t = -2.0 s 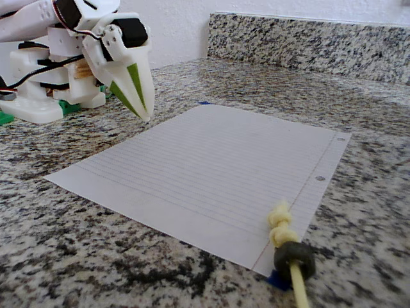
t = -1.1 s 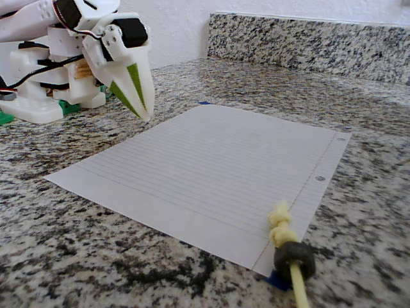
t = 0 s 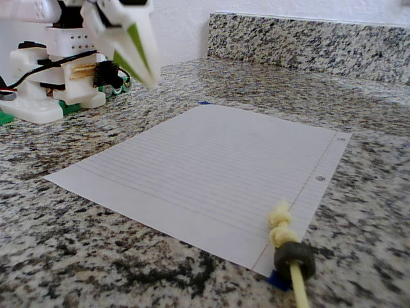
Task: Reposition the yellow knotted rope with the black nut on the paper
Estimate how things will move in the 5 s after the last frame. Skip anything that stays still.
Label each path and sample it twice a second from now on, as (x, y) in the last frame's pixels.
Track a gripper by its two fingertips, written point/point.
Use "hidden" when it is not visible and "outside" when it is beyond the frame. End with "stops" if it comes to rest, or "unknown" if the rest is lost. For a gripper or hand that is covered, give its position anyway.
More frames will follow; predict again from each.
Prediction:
yellow knotted rope with black nut: (292, 262) (292, 262) (292, 262) (292, 262) (292, 262) (292, 262) (292, 262) (290, 262) (283, 252) (267, 228) (167, 175)
white gripper with green fingers: (152, 89)/(158, 85) (169, 83)/(174, 80) (194, 119)/(209, 115) (221, 166)/(249, 160) (240, 195)/(272, 188) (253, 214)/(283, 204) (262, 226)/(288, 215) (266, 231)/(286, 220) (267, 214)/(286, 205) (265, 165)/(291, 160) outside

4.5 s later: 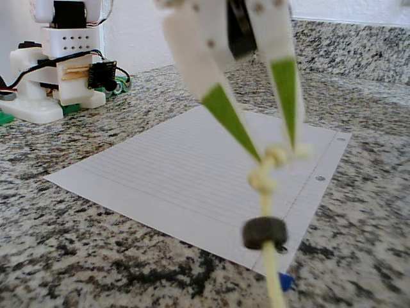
yellow knotted rope with black nut: (267, 228) (167, 175) (67, 122) (119, 133) (171, 144) (190, 136) (199, 154) stops
white gripper with green fingers: (265, 165)/(291, 160) outside outside outside (206, 69)/(217, 58) (215, 74)/(224, 67) (213, 76)/(235, 50) (190, 101)/(227, 83) (182, 129)/(222, 116) (178, 159)/(217, 148) (173, 189)/(212, 181)

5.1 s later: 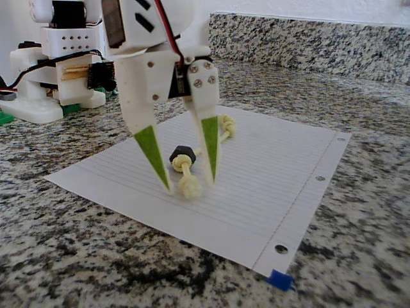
yellow knotted rope with black nut: (199, 154) (185, 139) (171, 125) (159, 112) (153, 108) (148, 104) (156, 112) (168, 124) (169, 130) (167, 135) (166, 139)
white gripper with green fingers: (172, 194)/(211, 187) (152, 152)/(183, 145) (133, 109)/(155, 103) (117, 74)/(133, 69) outside outside outside (214, 65)/(217, 59) (202, 71)/(206, 66) (187, 79)/(191, 75) (171, 91)/(175, 88)

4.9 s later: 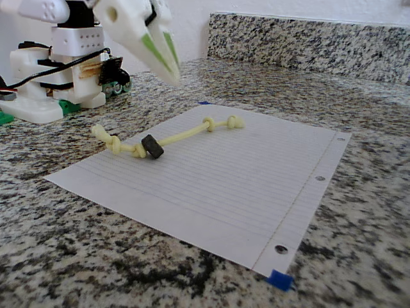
white gripper with green fingers: (176, 86)/(179, 83) (151, 112)/(156, 110) (126, 138)/(132, 137) (114, 144)/(120, 142) (110, 136)/(115, 133) (112, 137)/(117, 134) (118, 144)/(123, 141) (124, 102)/(129, 99) (132, 103)/(137, 99) (140, 114)/(146, 111) (145, 121)/(150, 118)

